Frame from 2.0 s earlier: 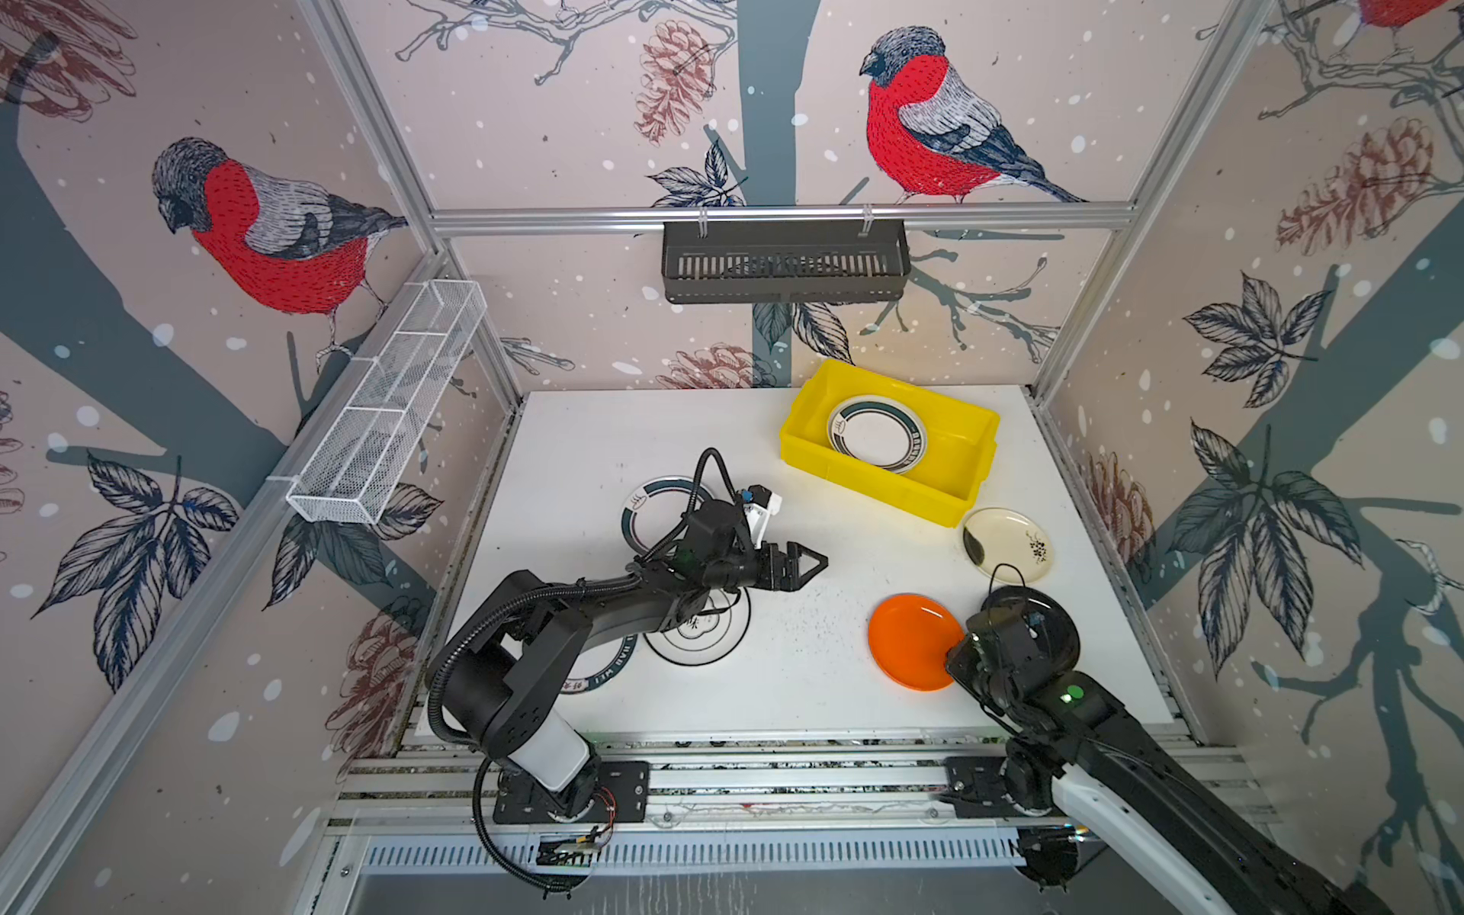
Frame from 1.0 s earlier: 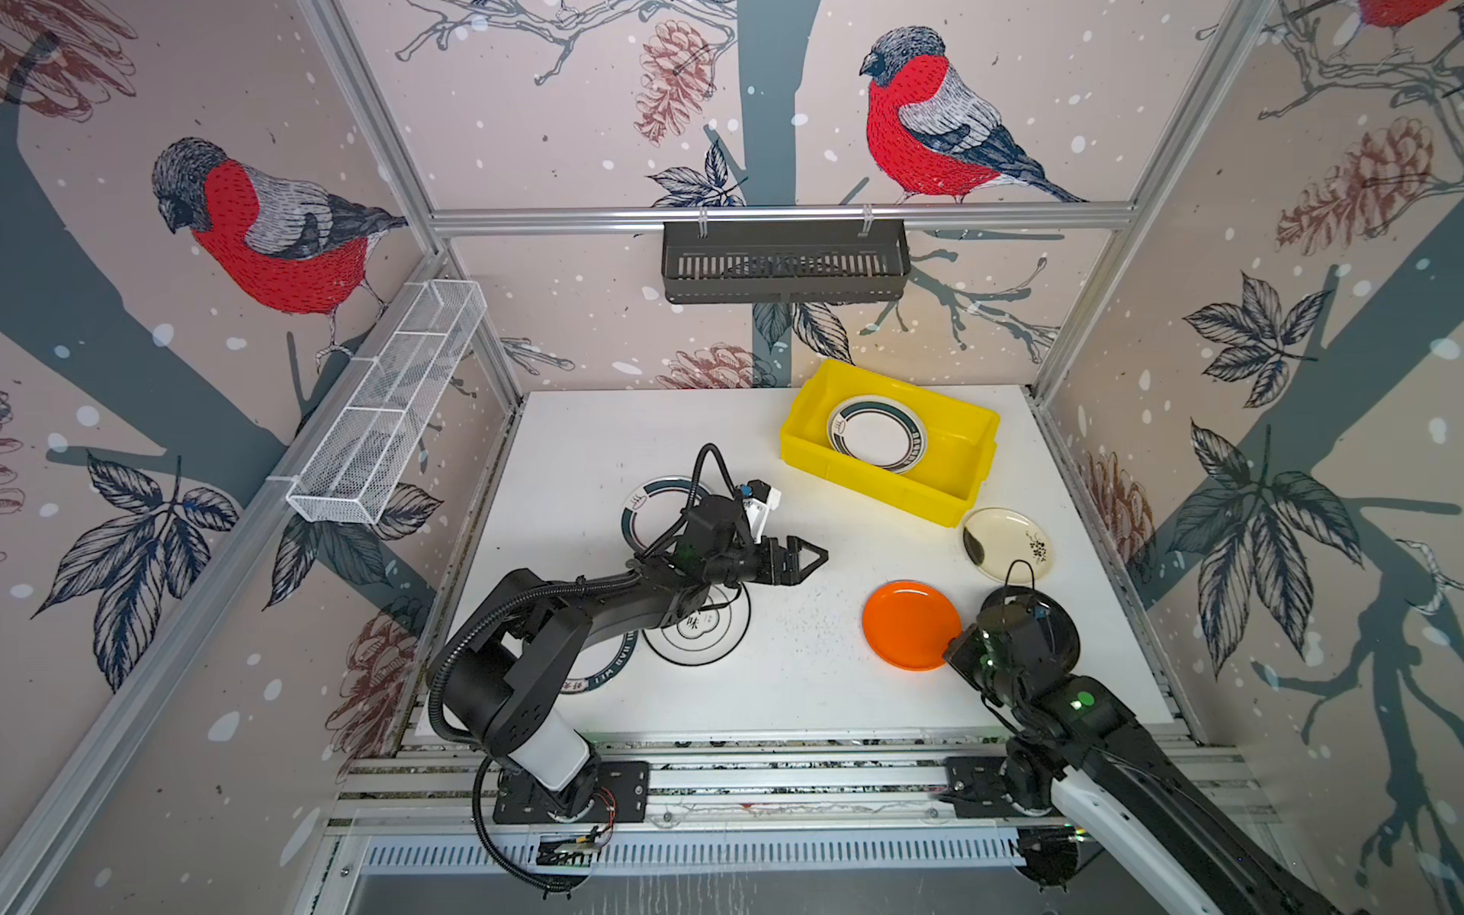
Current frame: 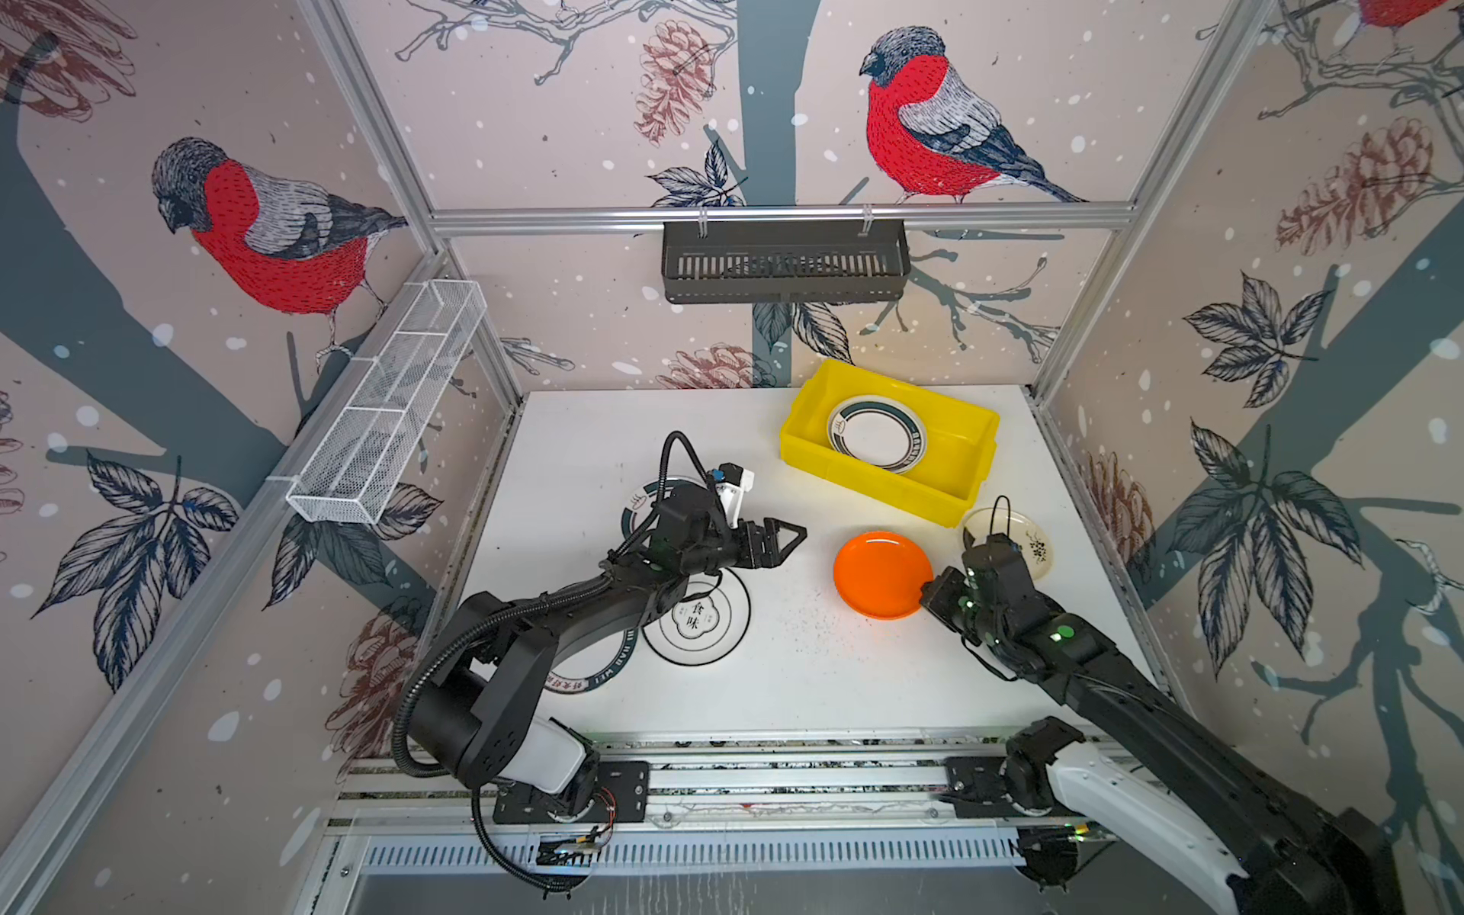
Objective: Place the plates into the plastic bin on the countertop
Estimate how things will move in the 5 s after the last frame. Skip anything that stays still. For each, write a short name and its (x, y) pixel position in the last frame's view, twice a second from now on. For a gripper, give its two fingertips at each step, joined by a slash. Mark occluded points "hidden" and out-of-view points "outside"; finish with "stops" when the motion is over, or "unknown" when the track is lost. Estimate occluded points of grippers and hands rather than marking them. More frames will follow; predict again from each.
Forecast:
orange plate: (883, 574) (866, 532) (849, 490) (845, 446) (861, 432) (874, 428) stops
left gripper: (808, 531)/(782, 526) (784, 522)/(759, 518) (762, 515)/(737, 512) (748, 515)/(723, 514) (746, 517)/(718, 516) (745, 519)/(715, 517) (744, 517)/(714, 516) (742, 516)/(712, 515) (738, 534)/(709, 535) (743, 546)/(710, 546) (751, 528)/(717, 528)
right gripper: (922, 595)/(929, 586) (905, 549)/(912, 540) (887, 503)/(894, 494) (882, 457)/(889, 448) (892, 439)/(899, 430) (905, 433)/(913, 420) (913, 433)/(924, 414) (921, 434)/(936, 407) (937, 465)/(955, 433) (948, 548)/(969, 514) (941, 587)/(964, 555)

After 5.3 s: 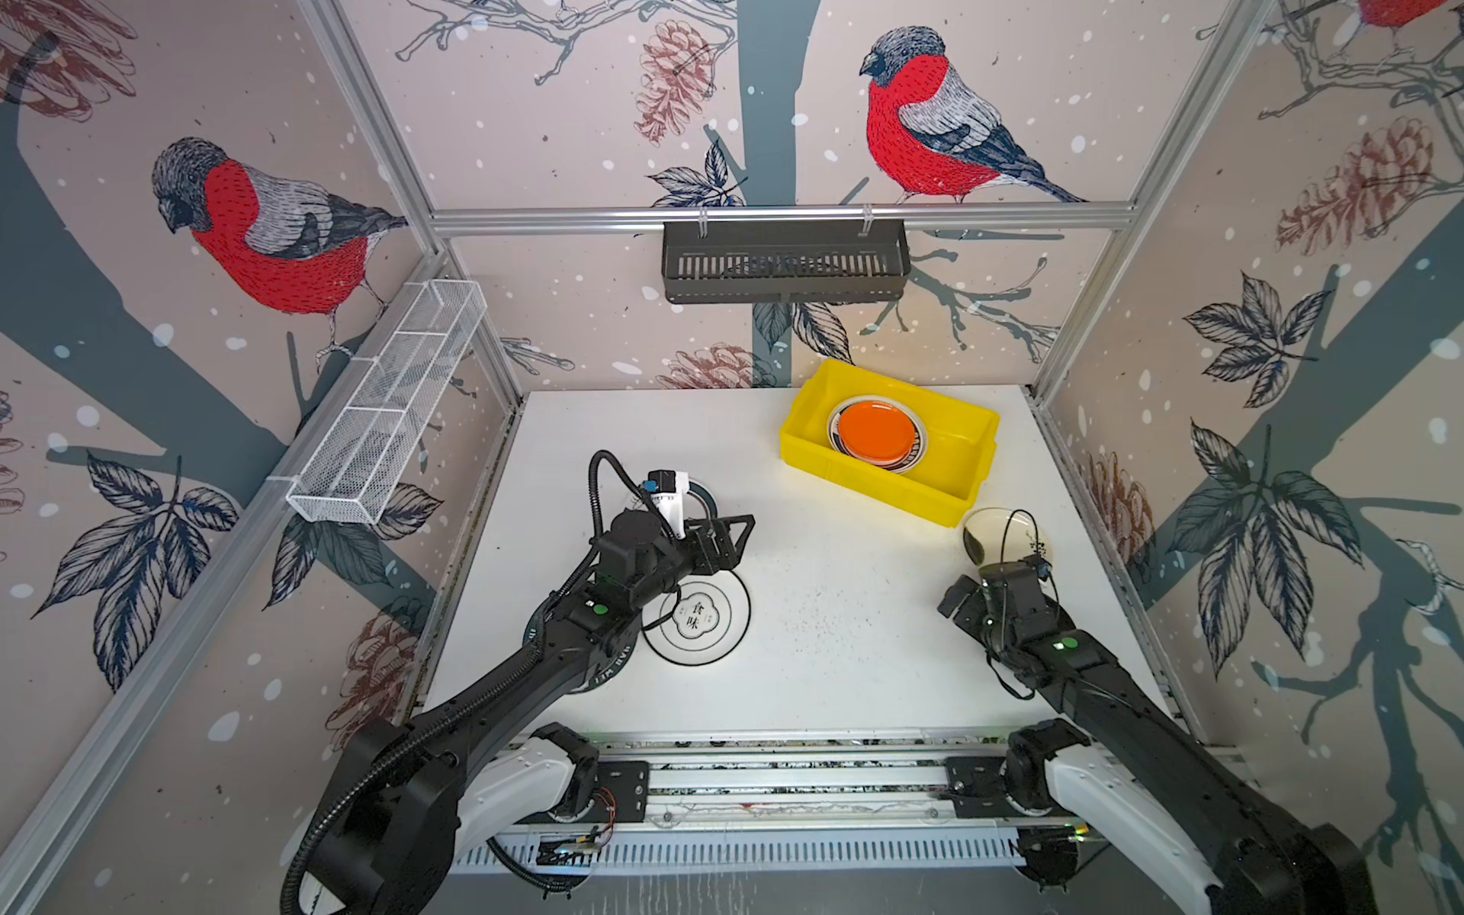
black plate: (1029, 631) (1016, 630) (991, 627) (949, 613) (922, 602) (922, 602) (921, 602) (916, 599) (918, 593) (926, 574) (927, 538)
left gripper: (755, 519)/(721, 519) (758, 519)/(725, 518) (758, 522)/(726, 521) (752, 522)/(720, 522) (749, 523)/(717, 523) (761, 520)/(730, 519) (777, 517)/(748, 513) (785, 518)/(758, 514) stops
right gripper: (938, 608)/(961, 576) (926, 604)/(948, 573) (907, 598)/(929, 569) (870, 568)/(896, 545) (874, 545)/(899, 525) (930, 570)/(952, 548) (951, 604)/(968, 582) (957, 618)/(967, 602) (960, 617)/(969, 607) (967, 601)/(975, 592) (969, 565)/(976, 556)

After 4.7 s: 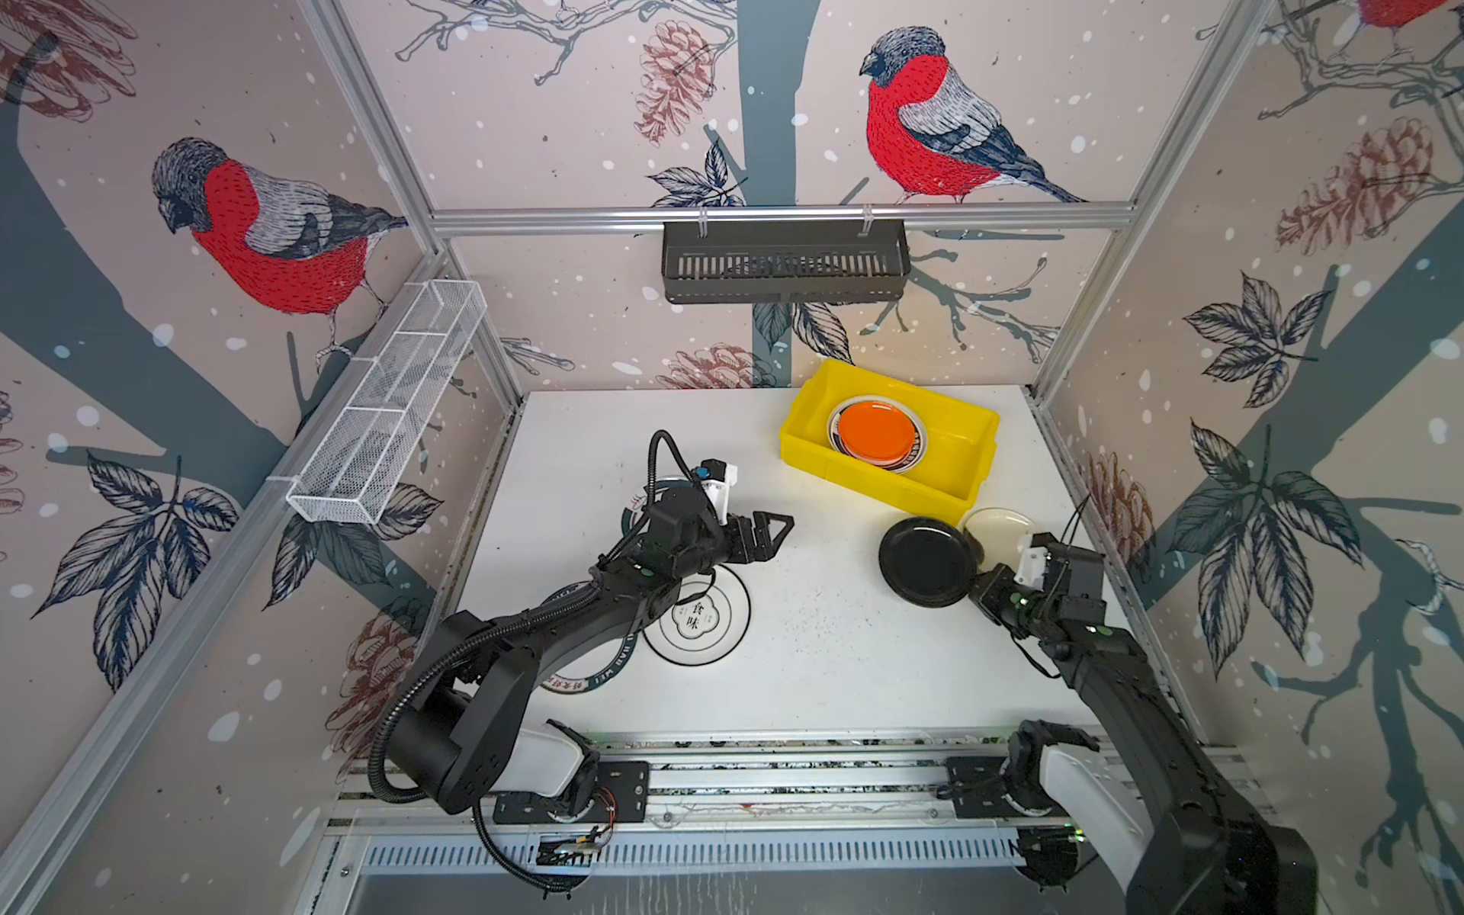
black plate: (929, 560) (926, 519) (922, 476) (904, 423) (881, 412) (881, 416) (874, 422) stops
left gripper: (794, 519)/(769, 515) (782, 535)/(754, 525) (775, 544)/(746, 531) (771, 547)/(741, 528) (773, 551)/(746, 528) (785, 560)/(755, 528) (781, 539)/(744, 520) (784, 520)/(759, 522) (831, 558)/(805, 549) (843, 557)/(816, 547) (848, 560)/(821, 549)
right gripper: (970, 588)/(977, 579) (968, 545)/(975, 536) (965, 501)/(972, 492) (945, 444)/(952, 435) (920, 423)/(926, 414) (915, 425)/(922, 416) (910, 424)/(918, 409) (957, 441)/(975, 414) (1018, 513)/(1041, 488) (1030, 554)/(1051, 531) (1035, 565)/(1048, 549)

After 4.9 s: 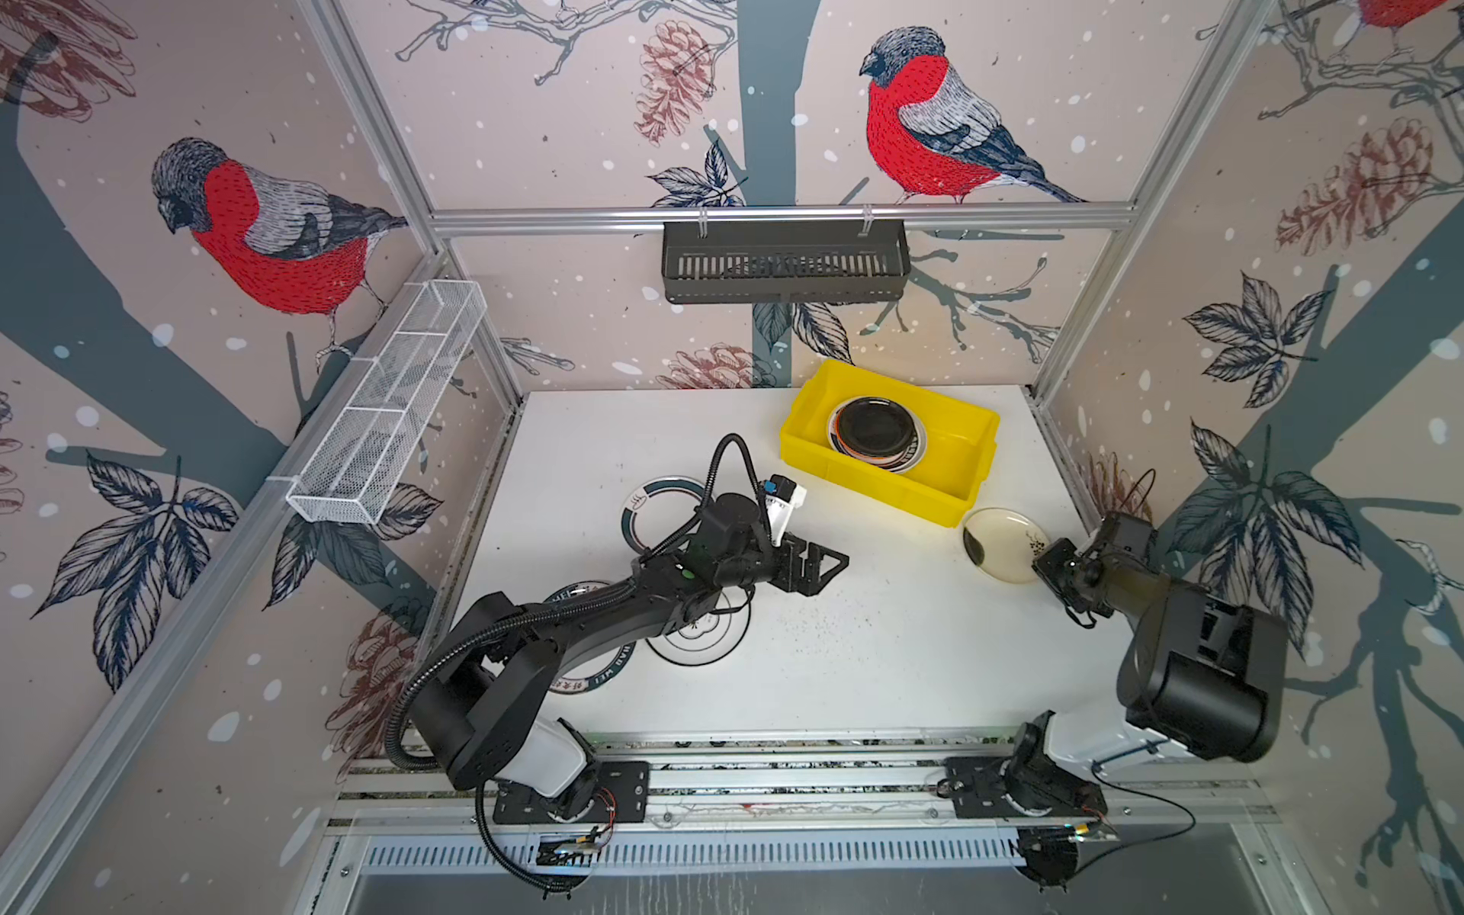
cream plate with dark patch: (1006, 544) (1009, 539) (1011, 534) (1021, 519) (961, 515) (926, 517) (920, 521) (918, 525) (906, 518) (891, 485) (880, 453)
left gripper: (849, 560)/(821, 549) (848, 559)/(821, 549) (847, 558)/(821, 549) (860, 541)/(837, 529) (886, 529)/(867, 516) (896, 535)/(891, 521) (892, 529)/(890, 519) (889, 525)/(887, 518) (877, 517)/(874, 510) (862, 486)/(860, 479) (855, 458)/(852, 450)
right gripper: (1034, 565)/(1048, 549) (1038, 563)/(1050, 550) (1042, 561)/(1052, 551) (1051, 560)/(1062, 549) (1003, 543)/(1008, 532) (970, 538)/(974, 529) (963, 540)/(968, 531) (953, 548)/(948, 520) (948, 554)/(937, 516) (950, 563)/(936, 521) (954, 575)/(938, 529)

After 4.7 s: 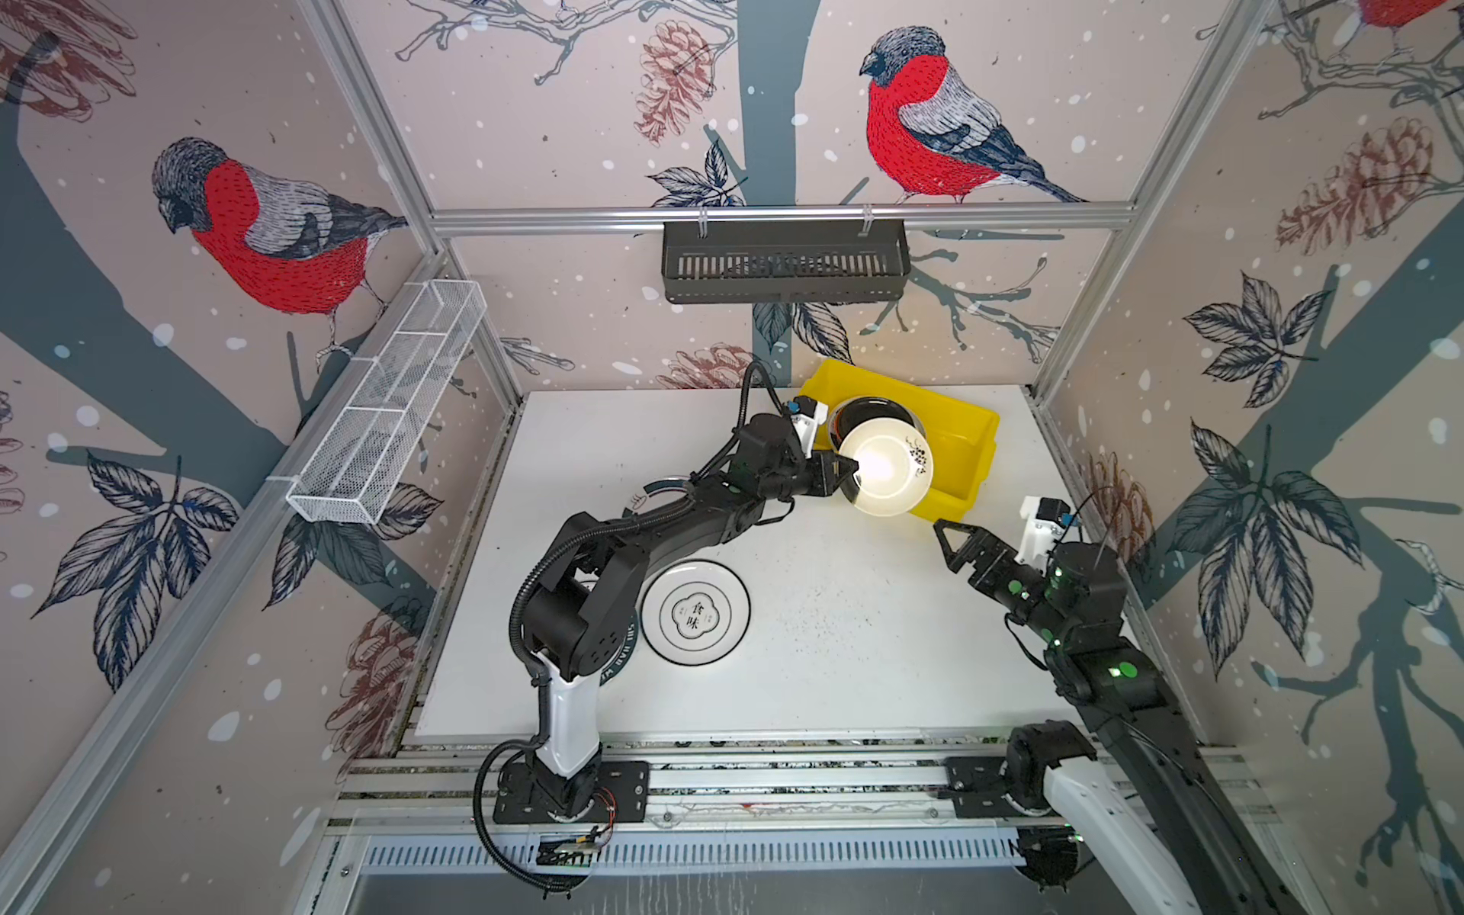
cream plate with dark patch: (885, 467) (877, 444) (869, 422) (866, 417) (873, 428) stops
left gripper: (858, 469)/(856, 462) (853, 450)/(850, 443) (849, 432)/(844, 423) (850, 425)/(845, 415) (862, 421)/(858, 409) (860, 423)/(857, 404) (836, 441)/(832, 427) (773, 484)/(769, 467) (710, 527)/(706, 507) (695, 570)/(685, 549) (692, 614)/(675, 593)
right gripper: (952, 567)/(936, 524) (956, 579)/(940, 533) (961, 591)/(945, 542) (961, 594)/(946, 547) (963, 592)/(950, 546) (964, 591)/(952, 544) (945, 596)/(931, 551) (891, 600)/(872, 559) (837, 605)/(812, 568) (823, 605)/(798, 567) (820, 604)/(794, 563)

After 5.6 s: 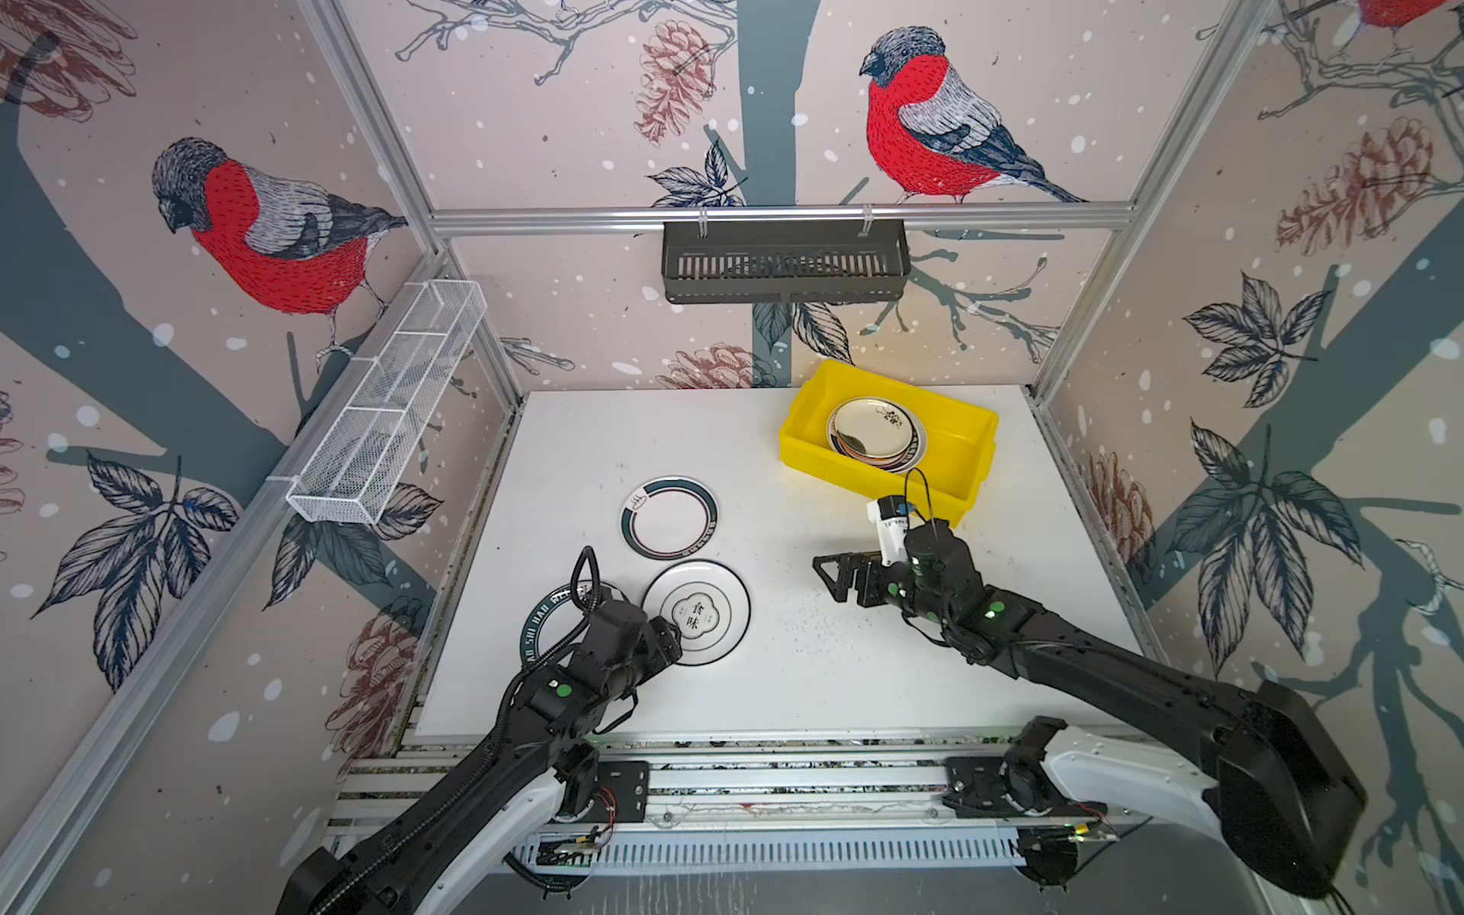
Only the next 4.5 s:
white plate with thin dark rim: (695, 613) (698, 611) (707, 603) (716, 595) (740, 569) (760, 533) (766, 495) (808, 506) (826, 499) (831, 498)
left gripper: (677, 640)/(663, 620) (668, 636)/(661, 627) (672, 623)/(665, 614) (676, 610)/(669, 601) (695, 578)/(689, 571) (714, 538)/(710, 531) (721, 498)/(716, 492) (761, 504)/(758, 499) (778, 501)/(775, 495) (789, 490)/(776, 481)
right gripper: (837, 599)/(812, 560) (842, 602)/(817, 563) (848, 600)/(823, 561) (854, 598)/(829, 559) (851, 589)/(825, 552) (857, 563)/(830, 528) (881, 526)/(855, 488) (876, 538)/(850, 504) (873, 525)/(855, 501) (871, 514)/(861, 498)

